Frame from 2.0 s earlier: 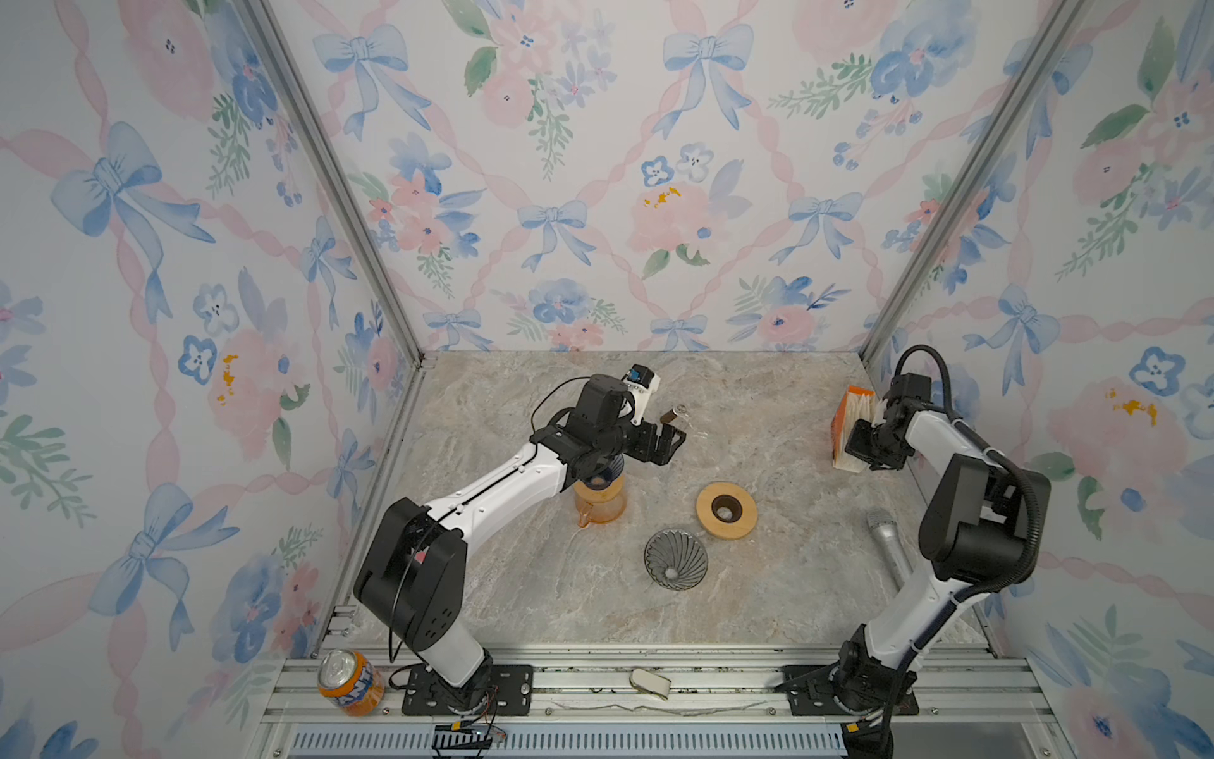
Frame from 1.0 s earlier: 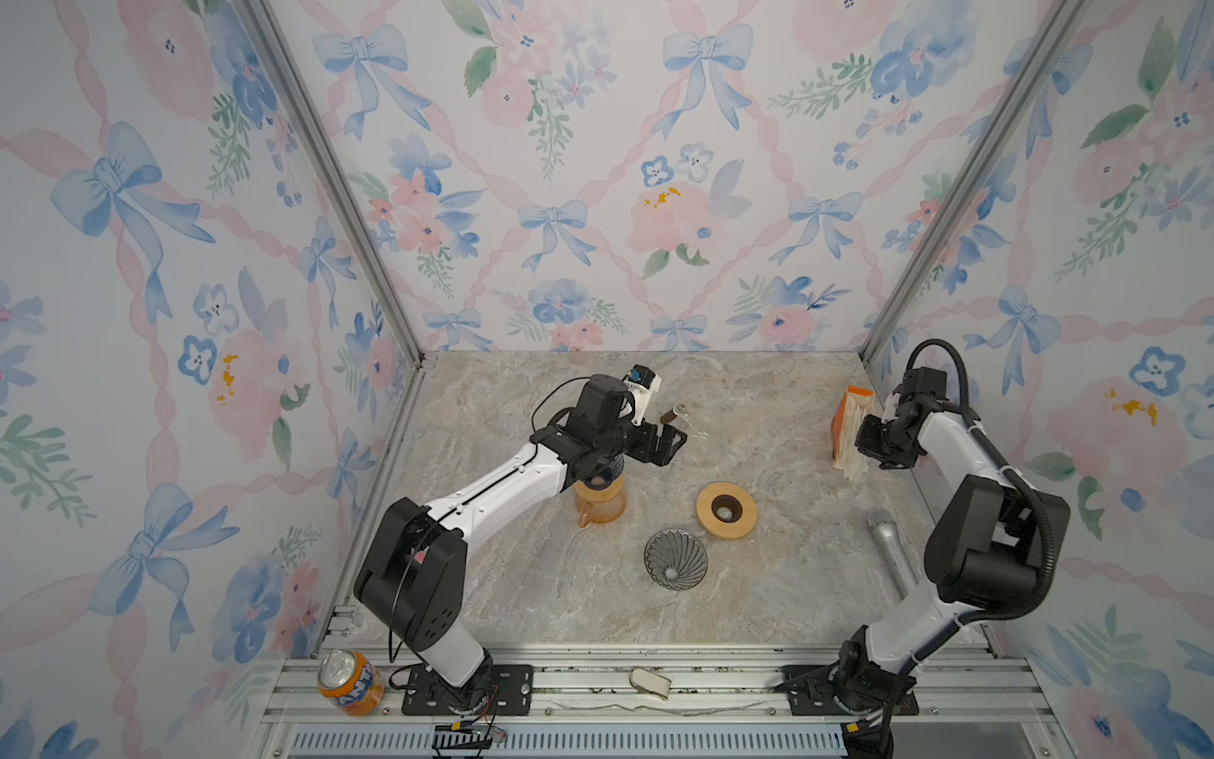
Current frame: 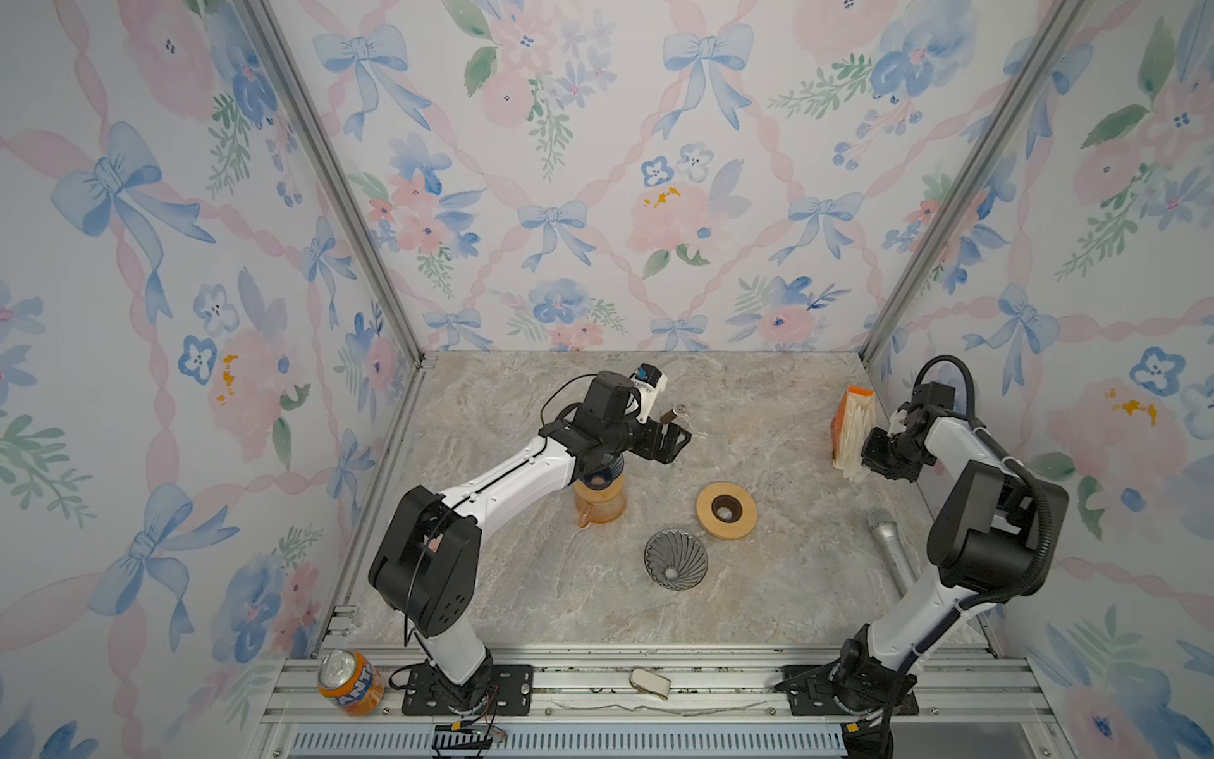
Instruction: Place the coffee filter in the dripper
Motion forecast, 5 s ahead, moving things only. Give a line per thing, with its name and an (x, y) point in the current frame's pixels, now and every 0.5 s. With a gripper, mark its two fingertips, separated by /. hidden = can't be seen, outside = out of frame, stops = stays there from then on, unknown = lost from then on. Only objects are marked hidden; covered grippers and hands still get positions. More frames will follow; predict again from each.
white paper coffee filter: (863, 435) (863, 435) (863, 435) (863, 435) (863, 432) (863, 428) (865, 421) (869, 412) (874, 398) (880, 375) (830, 349)
robot's right gripper: (863, 463)/(872, 468) (860, 465)/(868, 469) (868, 459)/(880, 464) (862, 464)/(873, 469) (869, 461)/(871, 462) (871, 452)/(872, 452) (876, 442)/(877, 442) (878, 432)/(879, 433) (885, 423)/(885, 424) (883, 403)/(883, 403) (822, 365)/(823, 365)

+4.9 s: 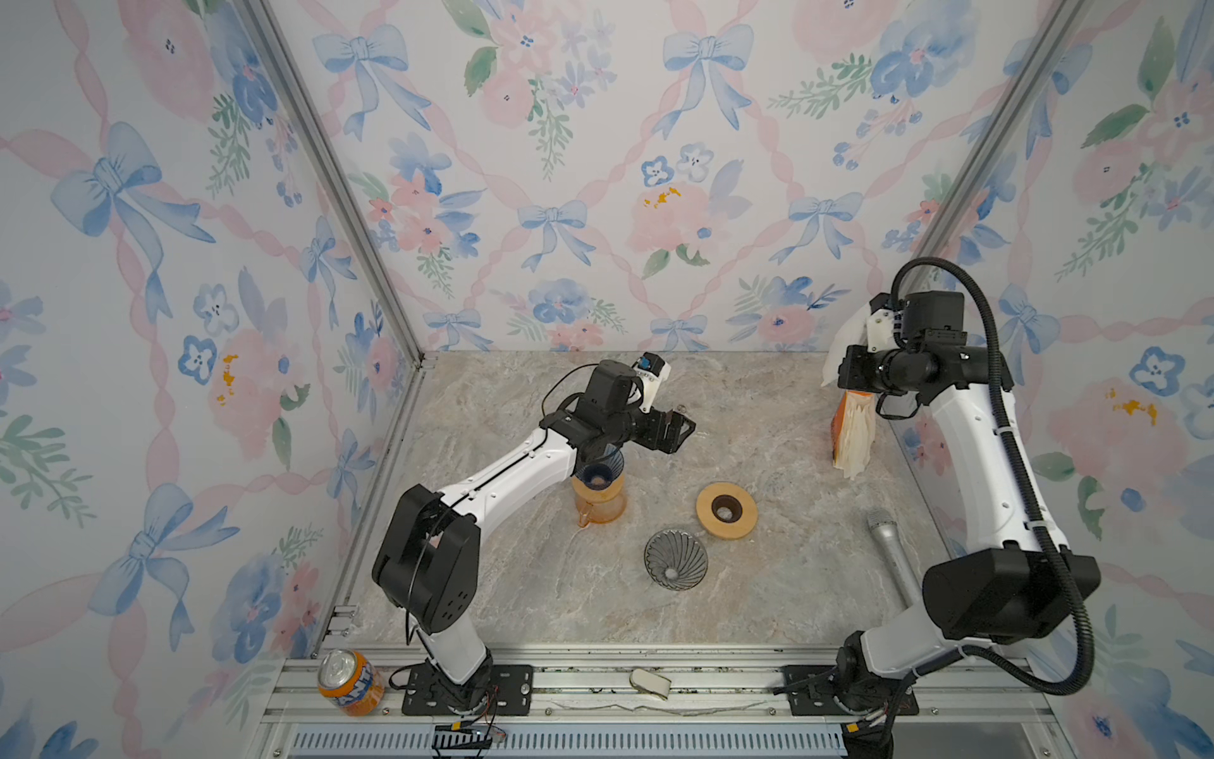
white paper coffee filter: (848, 349) (761, 349) (668, 368) (622, 412) (617, 429) (612, 445) (608, 454) stops
robot's left gripper: (654, 411)/(693, 427) (610, 386)/(653, 401) (572, 405)/(618, 417) (561, 421)/(608, 431) (568, 426)/(613, 435) (562, 427)/(603, 433) (555, 438)/(589, 441) (555, 440)/(587, 442) (550, 444)/(583, 446) (544, 454)/(579, 456) (541, 456)/(577, 458)
robot's right gripper: (841, 370)/(841, 370) (760, 370)/(761, 370) (672, 390)/(672, 390) (628, 435)/(628, 435) (619, 455)/(620, 455) (613, 465)/(614, 465) (612, 470)/(612, 470) (613, 465)/(618, 466) (622, 454)/(633, 453) (616, 454)/(630, 450) (615, 465)/(628, 461)

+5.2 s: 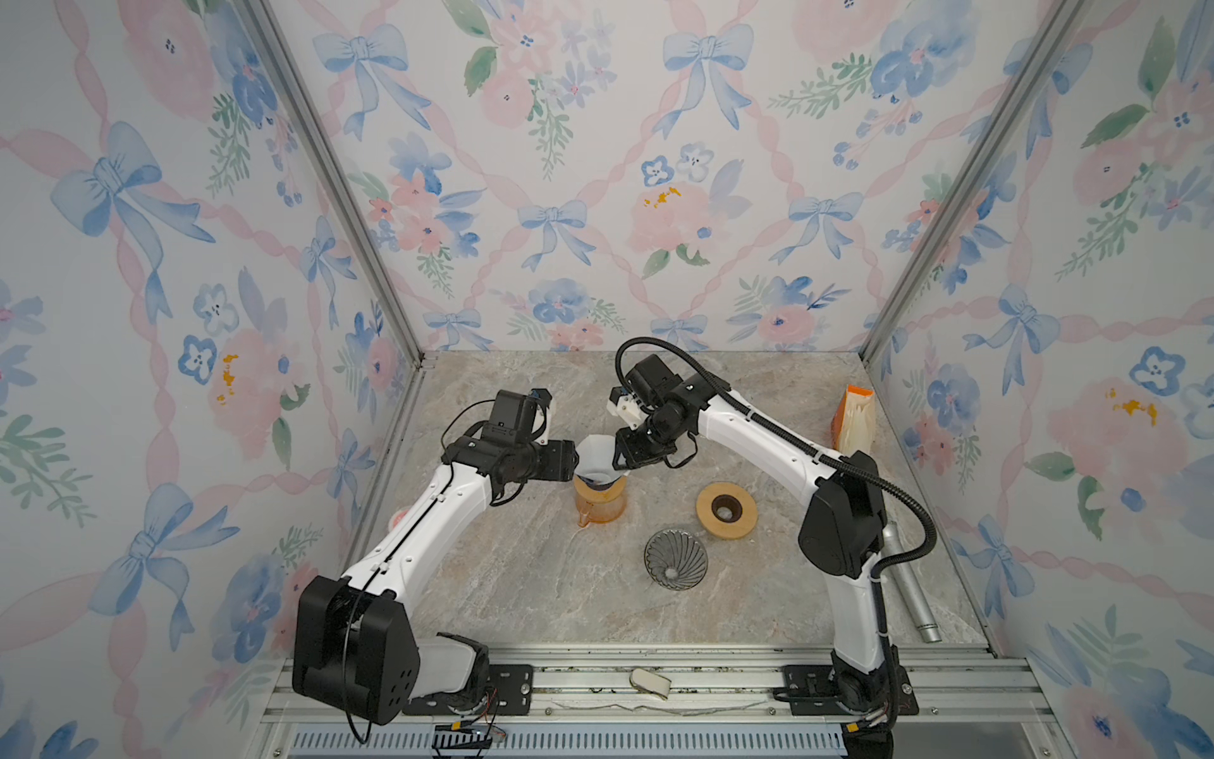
robot's left gripper: (542, 458)/(577, 460) (546, 443)/(582, 445) (551, 448)/(583, 448) (553, 455)/(582, 455) (553, 456)/(583, 455) (547, 436)/(585, 437) (547, 424)/(592, 435) (552, 459)/(595, 473) (567, 467)/(609, 481) (571, 455)/(614, 469) (575, 455)/(618, 469)
robot's right gripper: (614, 467)/(626, 463) (610, 458)/(626, 453) (612, 456)/(630, 451) (612, 459)/(629, 454) (610, 455)/(628, 450) (628, 430)/(648, 425) (687, 410)/(707, 410) (749, 453)/(769, 464) (748, 500)/(765, 516) (740, 515)/(753, 531) (738, 510)/(745, 521)

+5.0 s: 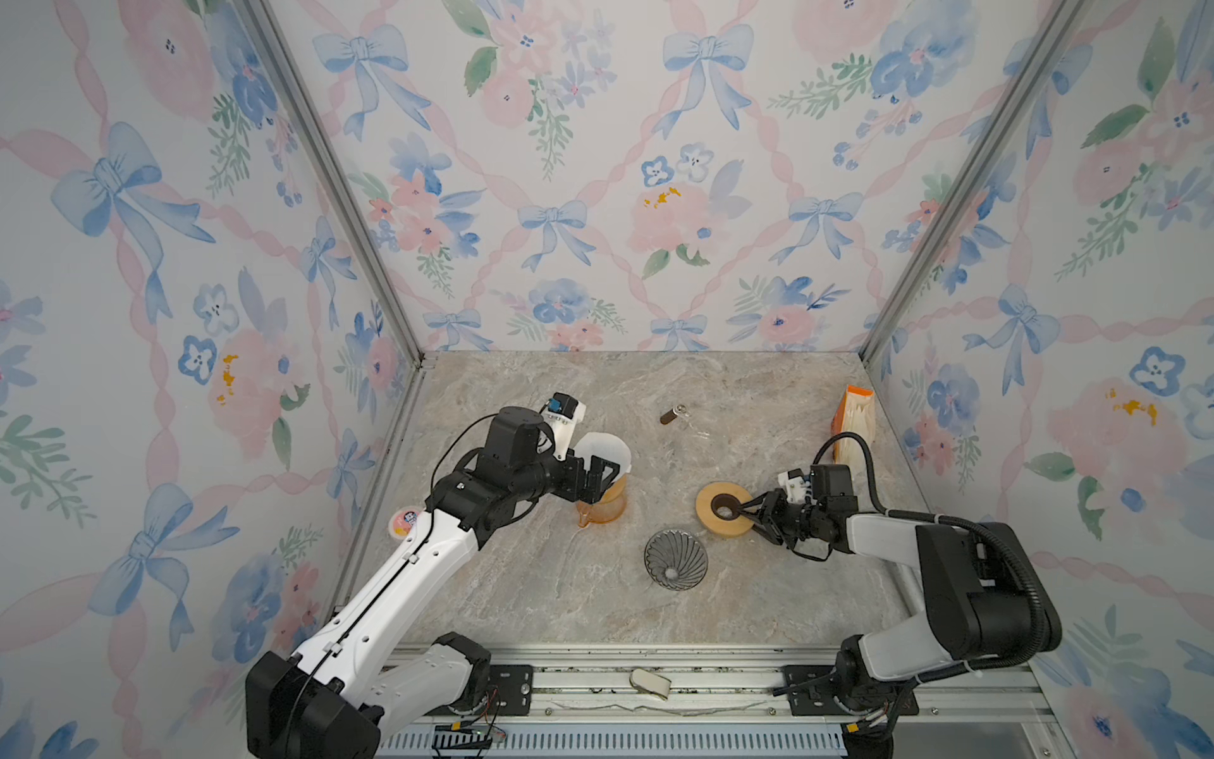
wooden ring holder: (725, 509) (723, 507) (723, 500) (722, 472) (718, 440) (712, 413) (708, 403) (707, 405) (706, 408) (708, 415) (709, 420)
robot's left gripper: (575, 455)/(618, 469) (585, 451)/(627, 466) (590, 447)/(633, 463) (601, 438)/(643, 456) (604, 418)/(648, 436) stops
robot's right gripper: (738, 510)/(745, 521) (740, 503)/(745, 512) (740, 491)/(742, 495) (740, 466)/(743, 469) (739, 412)/(741, 415) (731, 395)/(732, 398) (727, 405)/(728, 408) (724, 404)/(724, 407) (728, 405)/(728, 408) (730, 408)/(731, 413) (731, 412)/(732, 419)

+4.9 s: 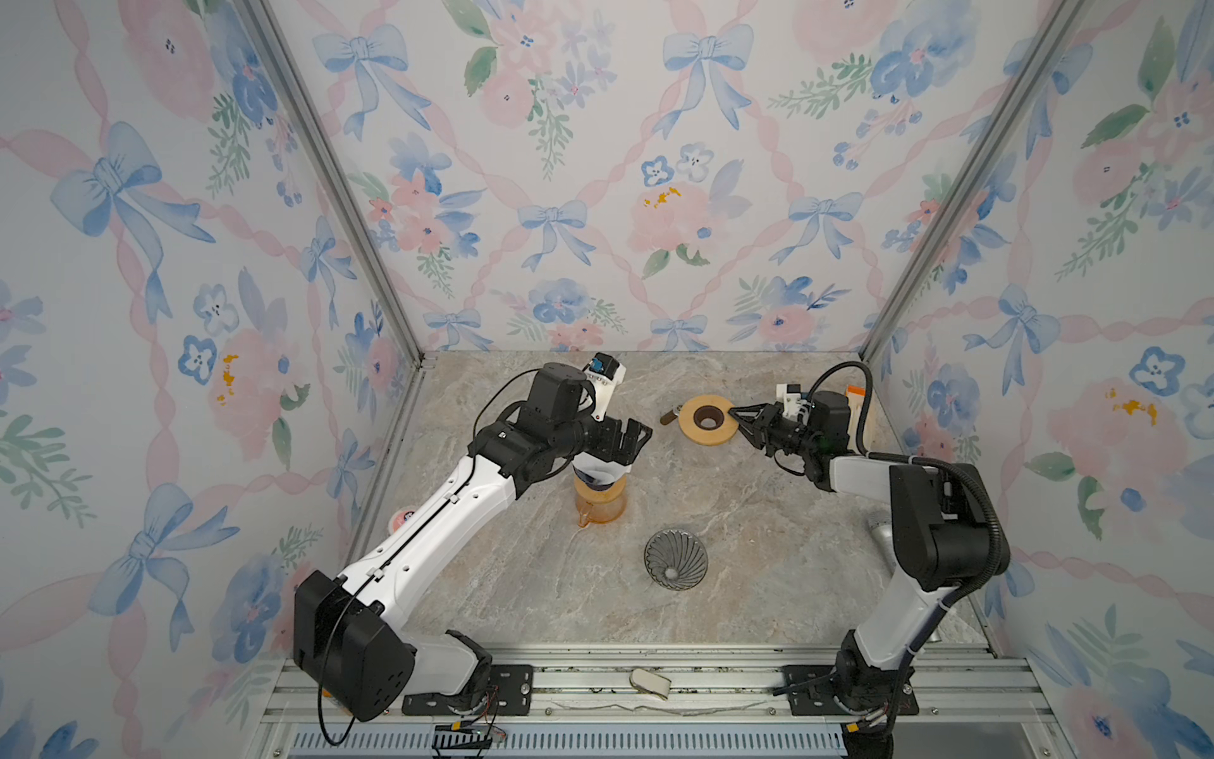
robot's left gripper: (606, 415)/(650, 433) (606, 415)/(650, 433) (607, 414)/(651, 432) (608, 409)/(651, 427) (600, 423)/(644, 443) (591, 459)/(633, 476) (584, 477)/(626, 494) (584, 480)/(626, 496) (586, 481)/(628, 496) (587, 480)/(629, 495) (590, 471)/(632, 486)
robot's right gripper: (731, 410)/(733, 417) (736, 414)/(739, 424) (749, 404)/(757, 416) (746, 401)/(765, 410) (720, 439)/(742, 439) (696, 500)/(717, 493) (694, 534)/(712, 528) (688, 549)/(702, 543) (688, 550)/(697, 547) (687, 545)/(692, 543) (687, 537)/(689, 536)

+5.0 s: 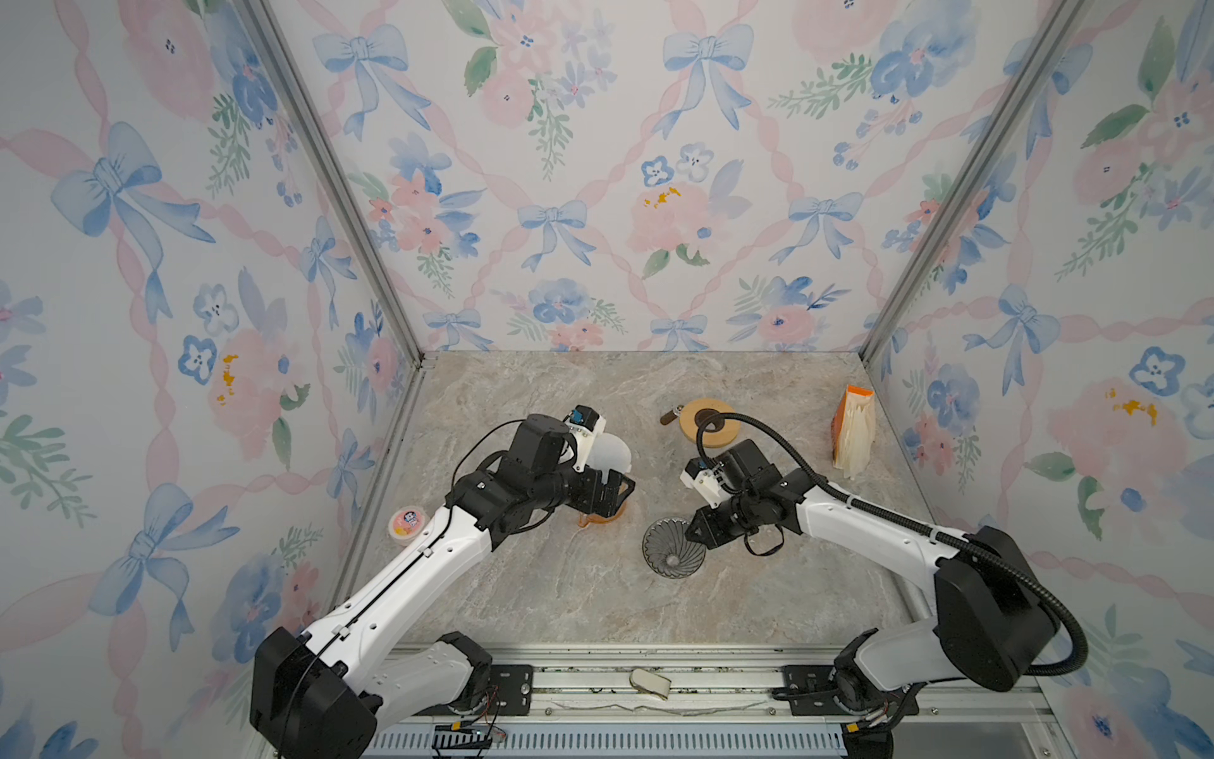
wooden ring holder: (709, 421) (709, 421) (709, 421) (709, 421) (709, 421) (709, 421) (710, 421) (712, 423) (715, 428) (716, 445) (717, 454)
grey ribbed glass dripper: (673, 548) (666, 511) (677, 462) (711, 408) (715, 402) (712, 402) (711, 406) (712, 410) (715, 415) (717, 430) (717, 438)
clear glass carafe with brown handle: (700, 431) (700, 431) (700, 431) (700, 431) (700, 431) (700, 431) (700, 431) (702, 433) (704, 438) (706, 455) (706, 463)
robot's left gripper: (590, 471)/(633, 486) (594, 452)/(637, 468) (604, 433)/(648, 450) (615, 412)/(658, 432) (620, 410)/(663, 429) (620, 409)/(664, 428) (620, 409)/(664, 429) (620, 409)/(664, 429) (620, 409)/(663, 429) (623, 410)/(666, 430) (643, 405)/(684, 424)
robot's right gripper: (687, 537)/(689, 536) (681, 506)/(682, 505) (694, 446)/(696, 445) (735, 397)/(737, 397) (737, 396)/(739, 396) (732, 396)/(734, 397) (734, 401)/(736, 402) (731, 404)/(733, 405) (734, 407)/(736, 408) (733, 423)/(734, 423) (735, 435)/(738, 435)

